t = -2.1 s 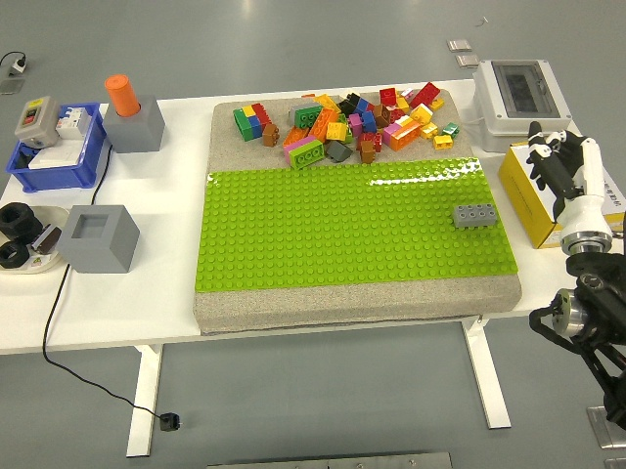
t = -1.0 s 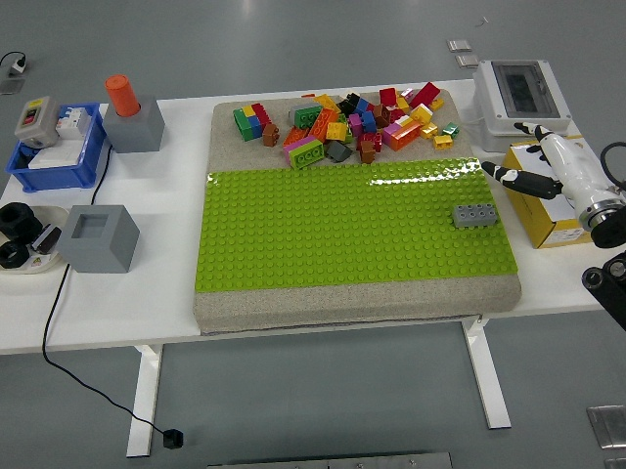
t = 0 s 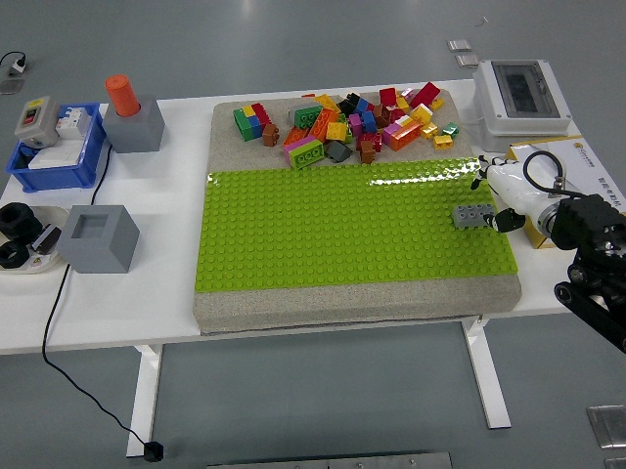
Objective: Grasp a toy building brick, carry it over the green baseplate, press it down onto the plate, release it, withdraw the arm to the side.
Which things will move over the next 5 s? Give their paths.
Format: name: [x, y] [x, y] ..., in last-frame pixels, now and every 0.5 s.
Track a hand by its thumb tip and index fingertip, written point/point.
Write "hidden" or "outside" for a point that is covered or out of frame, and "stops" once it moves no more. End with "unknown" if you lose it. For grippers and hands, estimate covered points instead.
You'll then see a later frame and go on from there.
gray toy brick: [474, 215] [474, 215] [474, 214] [474, 214] [471, 214] [438, 209] [388, 206] [376, 211] stops
white and black robot hand: [485, 217]/[472, 188] [482, 224]/[472, 195] [479, 224]/[471, 199] [477, 225]/[470, 203] [473, 224]/[466, 203] [440, 219]/[434, 197] [390, 217]/[384, 195] [378, 222]/[372, 200] stops

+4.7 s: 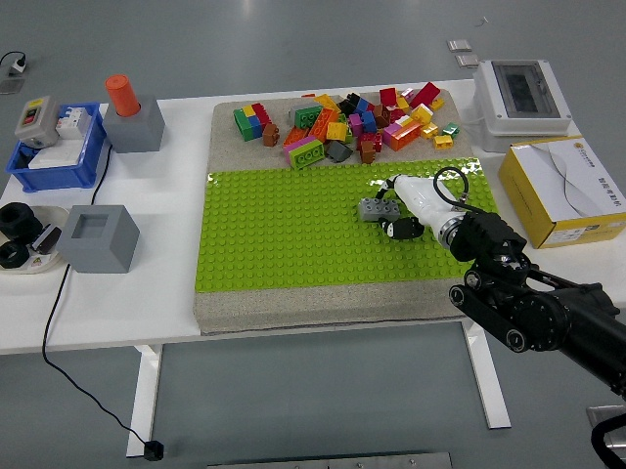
white and black robot hand: [380, 220]/[376, 199] [380, 219]/[376, 198] [385, 204]/[380, 175] [383, 200]/[381, 169] [377, 217]/[380, 190] [377, 231]/[379, 204] [376, 234]/[378, 208] [375, 234]/[378, 208] [379, 200]/[385, 174] [458, 163]/[468, 143] [564, 147]/[573, 138]

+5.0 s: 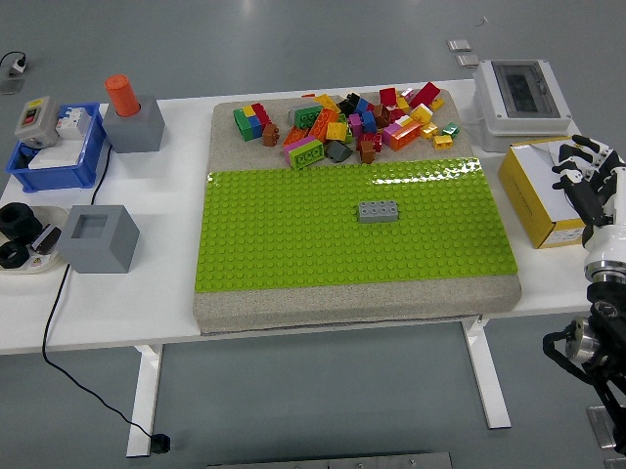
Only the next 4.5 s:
white and black robot hand: [564, 147]/[573, 138] [605, 139]/[612, 135] [614, 134]/[619, 130] [621, 129]/[624, 127] [616, 126]/[622, 122] [607, 125]/[614, 121] [603, 125]/[609, 121] [588, 128]/[596, 124] [573, 127]/[583, 120] [562, 131]/[572, 123]

